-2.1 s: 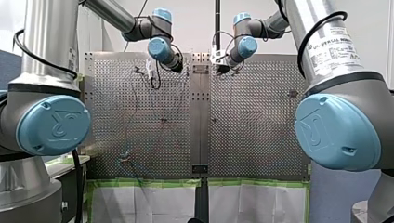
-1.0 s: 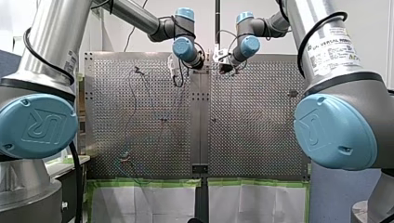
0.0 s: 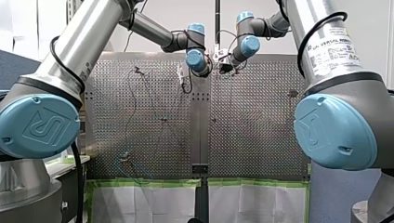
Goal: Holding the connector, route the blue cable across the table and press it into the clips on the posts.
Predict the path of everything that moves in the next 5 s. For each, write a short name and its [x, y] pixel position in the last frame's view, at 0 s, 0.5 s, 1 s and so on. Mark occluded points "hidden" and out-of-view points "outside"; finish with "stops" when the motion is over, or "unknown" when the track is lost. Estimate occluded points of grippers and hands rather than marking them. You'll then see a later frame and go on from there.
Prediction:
thin blue cable: [180, 90] [180, 90] [180, 90] [180, 91] [181, 94] [182, 97] [182, 100] [183, 102] stops
robot's left gripper: [206, 71] [205, 70] [201, 72] [201, 80] [201, 89] [204, 112] [203, 122] [204, 122] stops
robot's right gripper: [222, 70] [222, 70] [221, 70] [221, 77] [224, 92] [229, 101] [231, 108] [232, 118] [234, 120] [236, 120] [239, 120]

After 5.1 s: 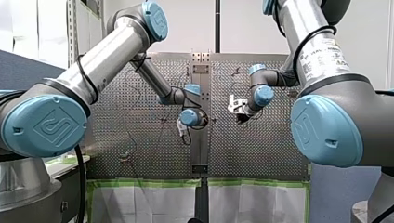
robot's left gripper: [206, 119] [205, 121] [206, 124] [215, 118] [221, 113] [230, 117] [231, 122] [232, 117] [230, 124] [232, 124] [230, 116]
robot's right gripper: [239, 119] [241, 121] [245, 120] [245, 121] [247, 121] [249, 118] [247, 118] [247, 118] [247, 118] [247, 118] [248, 115]

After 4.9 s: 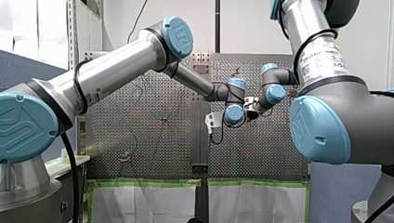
robot's left gripper: [231, 119] [229, 99] [227, 79] [225, 72] [228, 70] [228, 72] [228, 78] [228, 82] [228, 80] [238, 68] [225, 58]
robot's right gripper: [248, 117] [249, 99] [252, 83] [252, 74] [251, 71] [252, 70] [252, 71] [252, 71] stops

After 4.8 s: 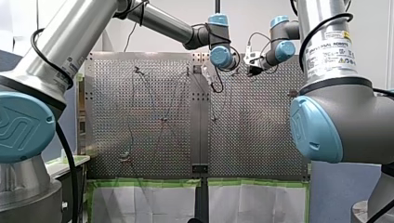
robot's left gripper: [232, 62] [215, 51] [206, 41] [200, 30] [203, 31] [202, 37] [203, 57] [196, 74] [188, 92] [177, 108] [168, 121]

